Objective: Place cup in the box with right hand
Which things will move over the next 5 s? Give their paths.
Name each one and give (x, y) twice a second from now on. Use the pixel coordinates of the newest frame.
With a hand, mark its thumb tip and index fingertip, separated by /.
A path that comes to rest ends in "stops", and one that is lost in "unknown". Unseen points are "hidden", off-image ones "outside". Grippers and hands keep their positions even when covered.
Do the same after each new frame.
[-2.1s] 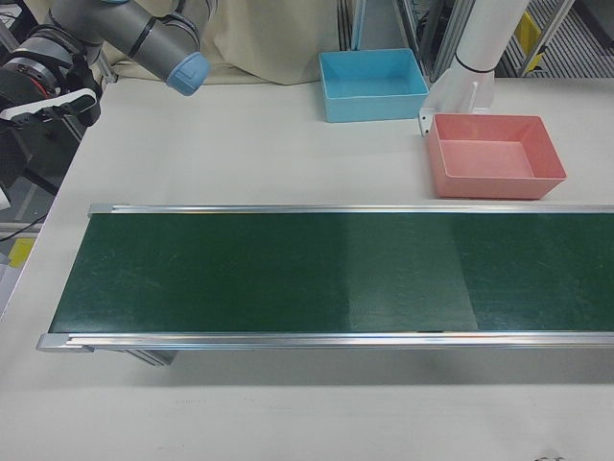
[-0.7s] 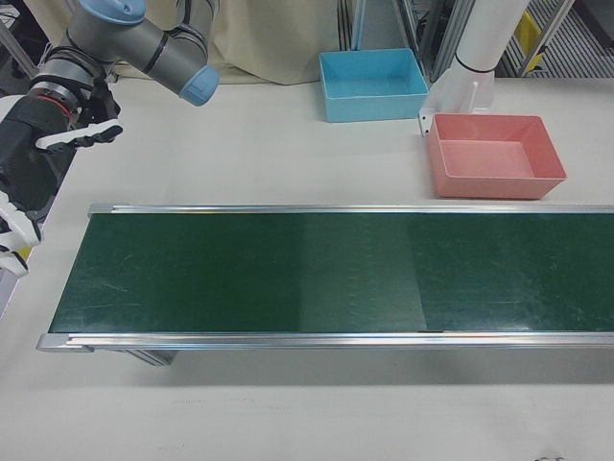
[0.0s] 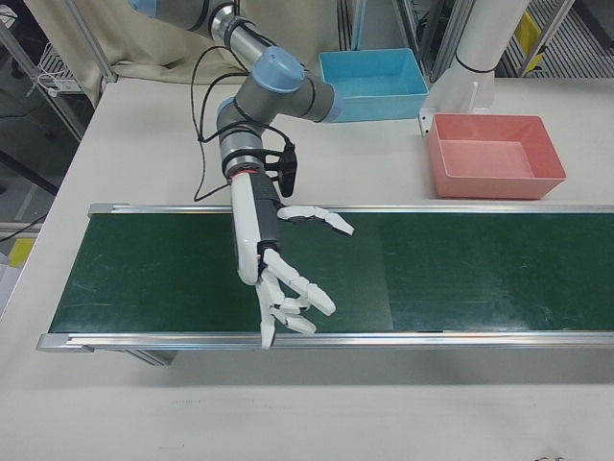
white five-fingered robot hand: (352, 231)/(333, 311) (386, 225)/(369, 305) (420, 218)/(405, 299) (430, 205)/(415, 296) (428, 189)/(415, 293) (427, 173)/(414, 290) (426, 172)/(413, 288) (424, 173)/(412, 285) (423, 173)/(411, 283) (423, 177)/(413, 282) (422, 181)/(416, 282)

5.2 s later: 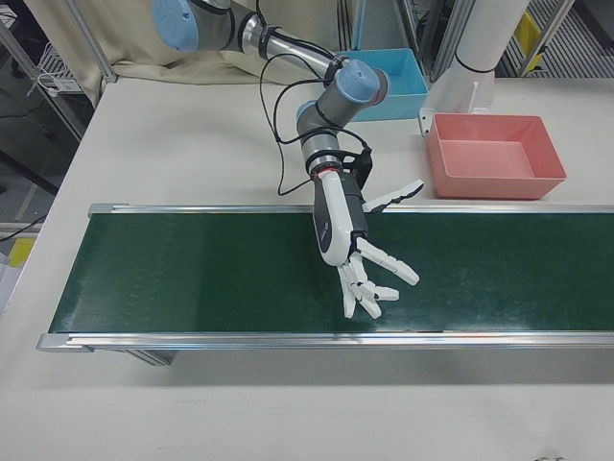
blue plastic cup: hidden hidden hidden hidden hidden hidden hidden hidden (612, 273) (605, 268) (597, 263)
white five-fingered robot hand: (422, 182)/(417, 281) (426, 192)/(412, 291) (430, 202)/(407, 300) (439, 209)/(411, 307) (448, 214)/(419, 313) (450, 209)/(428, 308) (451, 201)/(436, 302) (450, 198)/(440, 298) (449, 199)/(439, 297) (451, 203)/(442, 301) (454, 208)/(444, 306)

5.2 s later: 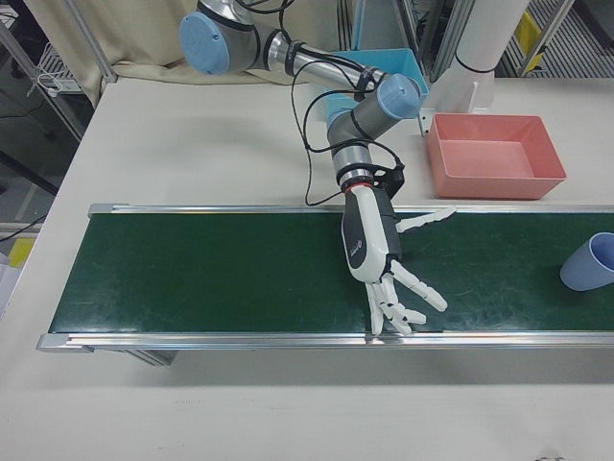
blue plastic cup: (594, 261) (580, 261) (565, 261) (549, 261) (525, 261) (501, 260) (482, 260) (465, 260) (447, 260) (435, 260) (428, 256)
white five-fingered robot hand: (455, 209)/(445, 308) (454, 210)/(444, 309) (454, 210)/(444, 310) (454, 211)/(443, 311) (453, 213)/(441, 313) (452, 216)/(439, 314) (453, 216)/(441, 313) (454, 215)/(442, 313) (455, 215)/(443, 312) (454, 236)/(443, 313) (456, 248)/(445, 310)

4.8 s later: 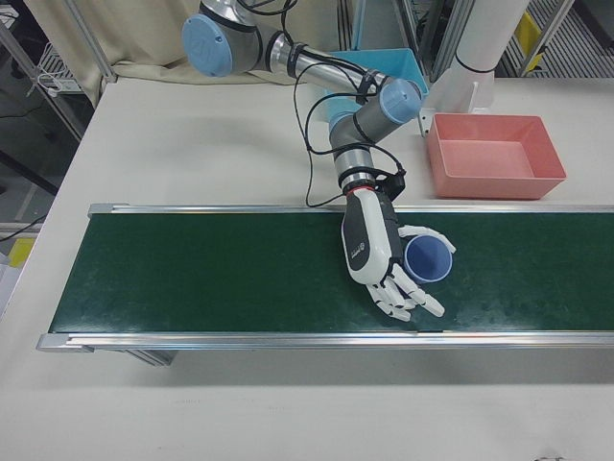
blue plastic cup: (427, 259) (431, 250) (474, 194) (523, 130) (547, 95) (549, 86) (531, 102) (504, 130) (487, 147) stops
white five-fingered robot hand: (454, 251)/(442, 314) (460, 241)/(451, 302) (489, 182)/(498, 238) (522, 115)/(553, 165) (543, 77)/(579, 125) (554, 65)/(579, 112) (538, 68)/(567, 108) (509, 76)/(550, 107) (473, 99)/(511, 135) (426, 142)/(438, 205) (328, 186)/(310, 273)

